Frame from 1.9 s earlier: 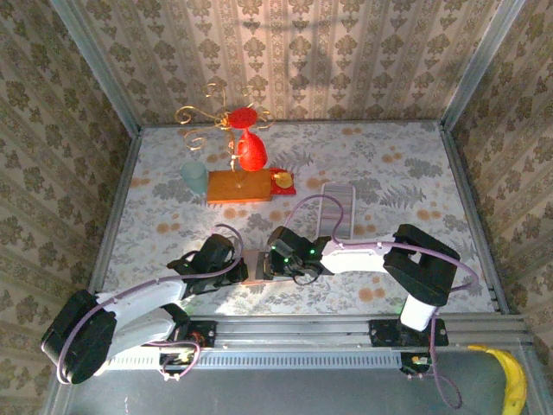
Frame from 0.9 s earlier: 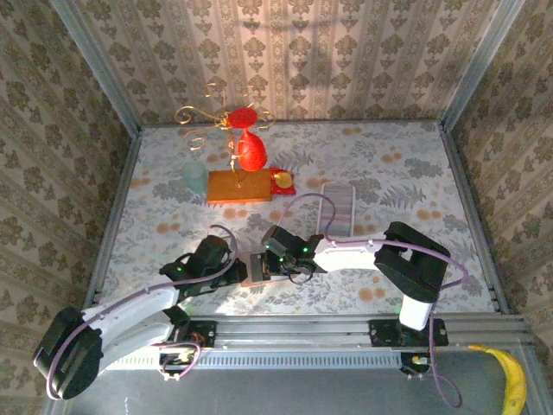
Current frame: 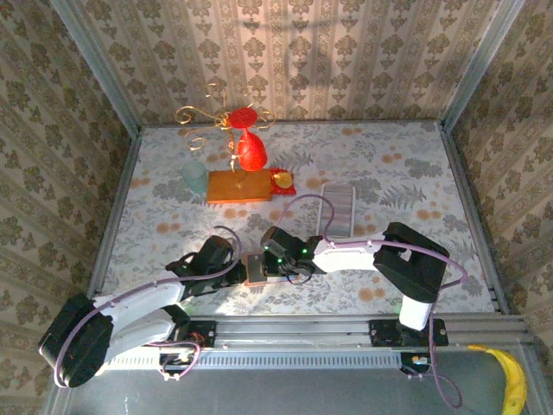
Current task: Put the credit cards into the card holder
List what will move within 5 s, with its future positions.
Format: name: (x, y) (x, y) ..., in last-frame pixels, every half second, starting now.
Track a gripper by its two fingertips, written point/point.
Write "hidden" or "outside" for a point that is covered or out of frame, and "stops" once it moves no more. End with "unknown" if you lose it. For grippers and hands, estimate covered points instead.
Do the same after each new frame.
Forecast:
robot's left gripper: (244, 273)/(246, 272) (245, 272)/(247, 272) (245, 273)/(248, 272) (246, 273)/(248, 272) (246, 273)/(248, 272) (243, 272)/(245, 272) (232, 272)/(233, 272) (215, 269)/(215, 269) (199, 261)/(204, 259) (193, 258)/(200, 255) (214, 261)/(226, 258)
robot's right gripper: (266, 269)/(268, 269) (267, 263)/(276, 263) (279, 271)/(291, 270) (274, 271)/(288, 271) (257, 268)/(270, 269) (251, 265)/(263, 267) (248, 265)/(260, 267) (245, 266)/(257, 268) (234, 264)/(246, 266) (228, 262)/(240, 264) (269, 264)/(285, 264)

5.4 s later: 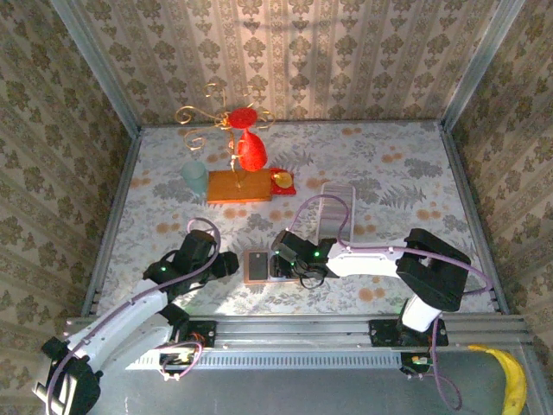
robot's left gripper: (223, 263)/(235, 260) (227, 264)/(238, 262) (234, 268)/(241, 267) (240, 271)/(243, 270) (243, 271)/(244, 270) (243, 272)/(245, 271) (230, 277)/(231, 277) (204, 254)/(210, 252) (188, 243)/(198, 241) (197, 247)/(211, 244) (217, 254)/(231, 252)
robot's right gripper: (276, 269)/(292, 269) (276, 268)/(292, 269) (270, 267)/(286, 268) (256, 265)/(272, 267) (248, 264)/(263, 266) (244, 261)/(258, 264) (243, 261)/(257, 264) (232, 258)/(245, 261) (219, 256)/(232, 259) (241, 250)/(258, 250) (278, 264)/(296, 264)

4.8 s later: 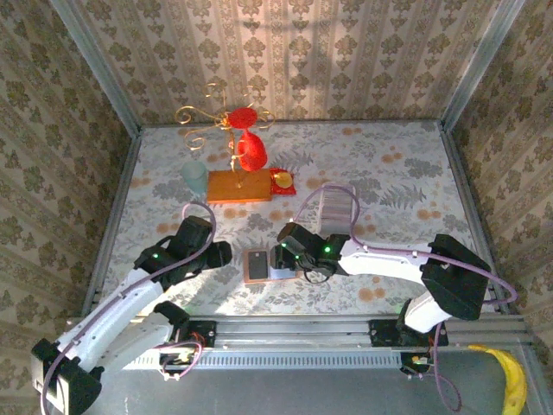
robot's left gripper: (212, 252)/(227, 250) (217, 257)/(232, 255) (219, 260)/(232, 258) (228, 263)/(238, 262) (232, 263)/(240, 262) (237, 266)/(242, 266) (241, 268)/(244, 267) (243, 267)/(247, 267) (223, 270)/(225, 270) (221, 262)/(232, 259) (234, 259)/(247, 258)
robot's right gripper: (275, 258)/(293, 258) (275, 268)/(293, 268) (269, 268)/(287, 268) (269, 268)/(287, 268) (269, 269)/(288, 269) (264, 267)/(282, 268) (257, 263)/(274, 264) (249, 258)/(265, 261) (242, 258)/(258, 262) (253, 248)/(271, 247) (320, 262)/(328, 239)

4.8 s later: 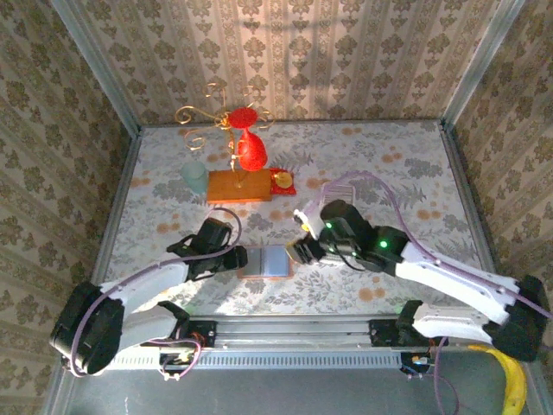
pink card holder: (265, 262) (273, 263) (279, 264) stops
robot's left gripper: (230, 259)/(244, 257) (243, 259)/(255, 258) (252, 261)/(263, 261) (251, 261)/(261, 261) (251, 262)/(259, 261) stops
robot's right gripper: (288, 245)/(303, 228) (340, 256)/(344, 233) (332, 248)/(333, 227) (332, 243)/(331, 225) (334, 239)/(333, 228) (335, 243)/(334, 227) (335, 244)/(335, 228) (337, 252)/(337, 233) (332, 245)/(332, 224) (332, 244)/(331, 229) (332, 242)/(332, 234)

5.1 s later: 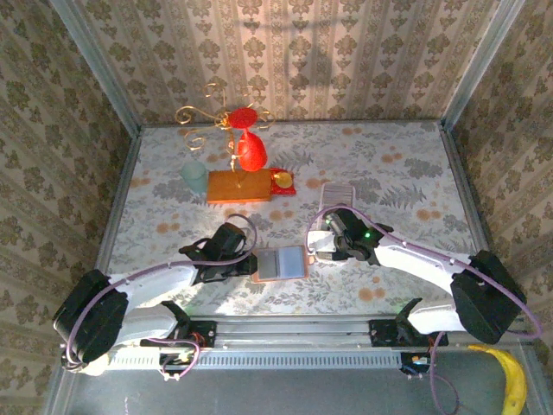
black credit card: (329, 256) (328, 255) (323, 245) (318, 234) (299, 249) (288, 259) (284, 260) stops
robot's right gripper: (332, 241)/(332, 235) (333, 238)/(332, 234) (335, 244)/(335, 243) (321, 234)/(322, 233) (302, 246)/(302, 246) (289, 258)/(289, 258) (287, 257)/(287, 257) (286, 257)/(287, 257) (284, 257)/(285, 257) stops

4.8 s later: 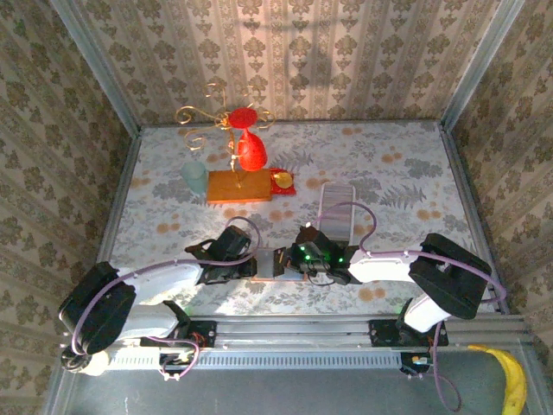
black credit card: (280, 261) (281, 262) (282, 263) (280, 261) (278, 263) (270, 264) (270, 264) (270, 264) (270, 264) (265, 265) (262, 266)
robot's right gripper: (283, 260)/(284, 260) (280, 259)/(281, 259) (279, 262)/(285, 264) (277, 261)/(282, 261) (280, 263)/(289, 262) (272, 264)/(279, 263) (282, 263)/(294, 263) (289, 271)/(303, 271) (275, 268)/(290, 268) (260, 261)/(272, 264) (257, 263)/(268, 265)

